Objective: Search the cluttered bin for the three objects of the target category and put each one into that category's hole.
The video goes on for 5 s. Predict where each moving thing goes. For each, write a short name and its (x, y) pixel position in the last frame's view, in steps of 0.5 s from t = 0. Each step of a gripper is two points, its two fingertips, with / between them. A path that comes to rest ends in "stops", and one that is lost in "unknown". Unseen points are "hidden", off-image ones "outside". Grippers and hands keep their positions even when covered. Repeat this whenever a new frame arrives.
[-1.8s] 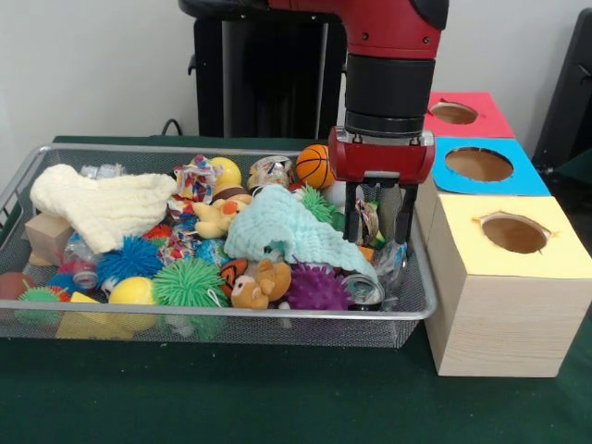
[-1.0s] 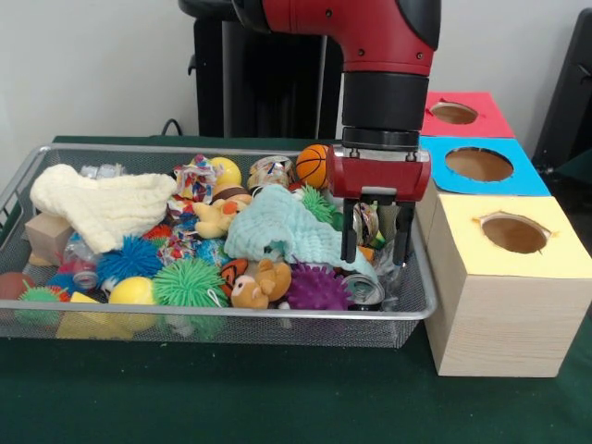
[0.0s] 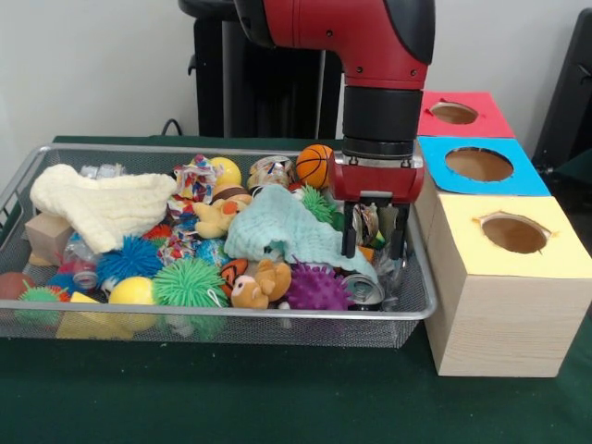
mint green cloth: (289, 232) (289, 232) (289, 232) (289, 232) (289, 230) (291, 225) (292, 223) (292, 223) (292, 222) stops
crushed clear plastic bottle: (390, 272) (390, 272) (390, 272) (390, 270) (387, 254) (383, 232) (382, 226) (382, 226) (382, 222) (382, 211) (379, 203)
small orange basketball: (317, 166) (317, 166) (317, 166) (317, 166) (317, 166) (313, 165) (311, 164) (310, 167) (308, 169) (298, 160) (291, 153)
crushed patterned can: (359, 223) (359, 223) (359, 223) (359, 223) (359, 221) (354, 207) (351, 201) (351, 201) (346, 194) (333, 180) (324, 172)
gripper: (386, 257)/(351, 256) (393, 257)/(359, 256) (400, 264)/(365, 262) (393, 284)/(358, 280) (389, 280)/(355, 276) (382, 249)/(351, 245) (388, 239)/(356, 236) (388, 242)/(356, 239) (388, 241)/(356, 238) (387, 224)/(356, 221) (386, 215)/(356, 212)

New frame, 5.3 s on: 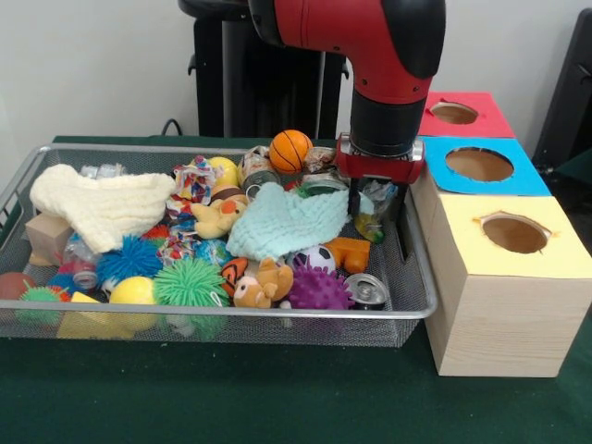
mint green cloth: (290, 218) (292, 219) (295, 221) (295, 221) (295, 221) (295, 221) (290, 222) (280, 225) (280, 226) (287, 226) (287, 226)
crushed clear plastic bottle: (378, 203) (381, 207) (388, 207) (388, 209) (388, 209) (388, 209) (387, 214) (386, 222) stops
small orange basketball: (291, 152) (304, 166) (314, 172) stops
crushed patterned can: (323, 171) (333, 179) (344, 196) (344, 196) (344, 196) (343, 196) (342, 201) (342, 211) (346, 216) (356, 216) (356, 216)
gripper: (385, 218)/(355, 215) (388, 220)/(357, 217) (408, 211)/(375, 208) (402, 213)/(370, 211) (400, 214)/(368, 211) (398, 213)/(366, 209) (385, 216)/(354, 210) (350, 239)/(321, 233) (354, 236)/(323, 233) (371, 210)/(337, 208) (385, 198)/(350, 197)

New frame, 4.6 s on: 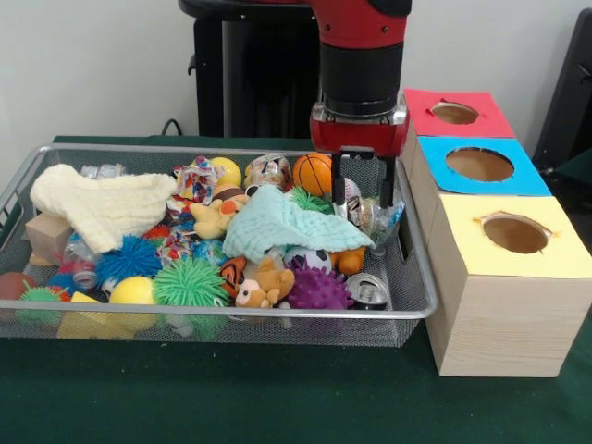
gripper: (375, 205)/(340, 203) (388, 203)/(353, 202) (402, 234)/(368, 233) (385, 242)/(352, 241) (367, 247)/(336, 244) (364, 252)/(333, 250) (369, 252)/(336, 250) (385, 245)/(352, 244) (391, 245)/(359, 244) (389, 244)/(357, 243) (385, 234)/(355, 232)

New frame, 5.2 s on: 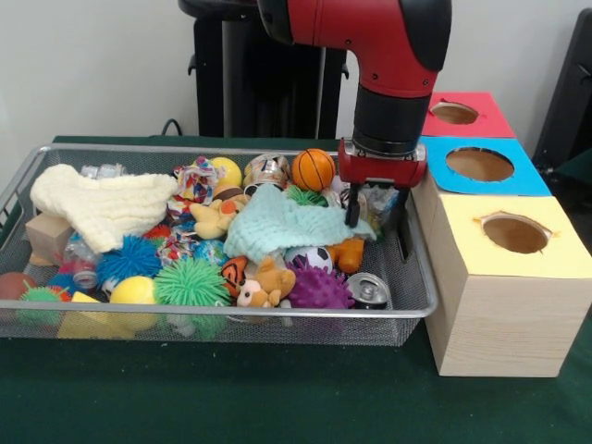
mint green cloth: (289, 224) (292, 223) (293, 222) (295, 218) (298, 213) (283, 215) (262, 211) (238, 203) (284, 215) (295, 218) (295, 218)
crushed clear plastic bottle: (382, 210) (386, 203) (385, 198) (384, 192) stops
crushed patterned can: (351, 203) (343, 193) (343, 191) (342, 189) (346, 193) (352, 216) stops
gripper: (384, 228)/(354, 226) (372, 221)/(364, 221) (368, 219)/(368, 219) (371, 205)/(371, 205) (362, 166)/(362, 166) (323, 171)/(323, 171) (260, 166)/(260, 166) (188, 144)/(188, 144) (203, 142)/(163, 140) (235, 139)/(195, 138) (315, 143)/(278, 145)

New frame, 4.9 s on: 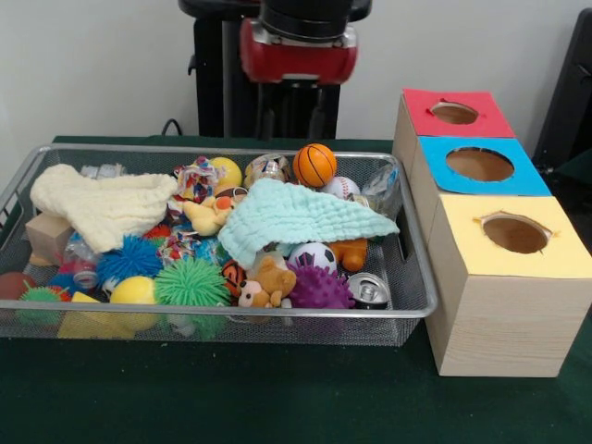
gripper: (301, 140)/(263, 141) (357, 163)/(323, 165) (345, 174)/(314, 175) (339, 174)/(309, 175) (371, 171)/(340, 170) (383, 172)/(352, 170) (356, 208)/(325, 207) (364, 200)/(333, 201) (405, 149)/(373, 153) (431, 129)/(400, 134) (432, 130)/(401, 134)

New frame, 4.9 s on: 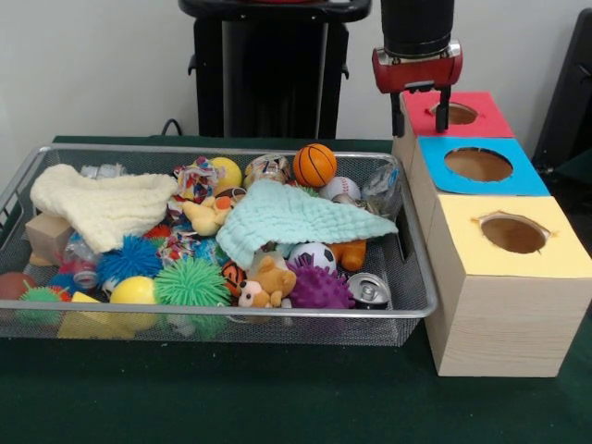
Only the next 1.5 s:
gripper: (432, 130)/(401, 135) (425, 128)/(395, 132) (387, 131)/(356, 134) (370, 143)/(341, 145)

